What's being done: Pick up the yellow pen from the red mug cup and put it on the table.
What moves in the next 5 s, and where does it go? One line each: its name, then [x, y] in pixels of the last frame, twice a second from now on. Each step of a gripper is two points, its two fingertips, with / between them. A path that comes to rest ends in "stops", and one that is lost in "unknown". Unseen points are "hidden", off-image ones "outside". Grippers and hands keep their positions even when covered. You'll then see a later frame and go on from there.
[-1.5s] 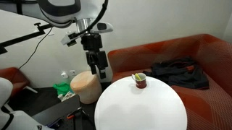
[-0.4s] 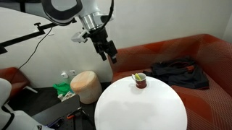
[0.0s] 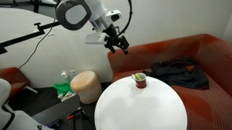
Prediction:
gripper: [127, 53]/[115, 53] [130, 48]/[117, 50] [132, 50]/[119, 52] [130, 51]/[117, 53] [130, 52]/[117, 56] [128, 56]/[117, 61] [127, 58]/[117, 64] [128, 59]/[118, 65] [129, 62]/[121, 68] [136, 65]/[127, 71] [138, 68]/[131, 74]

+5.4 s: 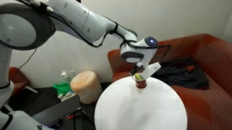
yellow pen: [140, 79] [140, 79] [140, 79] [140, 79] [140, 79] [141, 79] [141, 79] [142, 74] [139, 69] [141, 75] [143, 81]
gripper: [138, 71]/[133, 76] [138, 73]/[134, 76] [139, 74]/[135, 77] [139, 75]/[135, 78] [139, 75]/[136, 78] [138, 75]/[137, 76] [139, 74]/[138, 76] [140, 67]/[138, 68] [137, 61]/[135, 62] [136, 61]/[134, 62] [144, 72]/[140, 73]

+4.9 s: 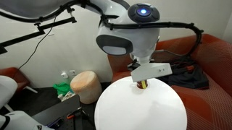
yellow pen: [142, 80] [143, 84] [150, 88] [161, 93] [165, 98] [167, 104] [168, 109] [162, 117] [156, 122] [152, 123] [152, 123]
gripper: [142, 70]/[139, 71] [144, 76]/[141, 76] [150, 77]/[146, 78] [164, 82]/[159, 82] [169, 92]/[164, 91] [169, 95]/[164, 94] [172, 99]/[168, 98] [169, 108]/[164, 106] [161, 116]/[157, 114] [156, 119]/[153, 117] [159, 120]/[150, 115]

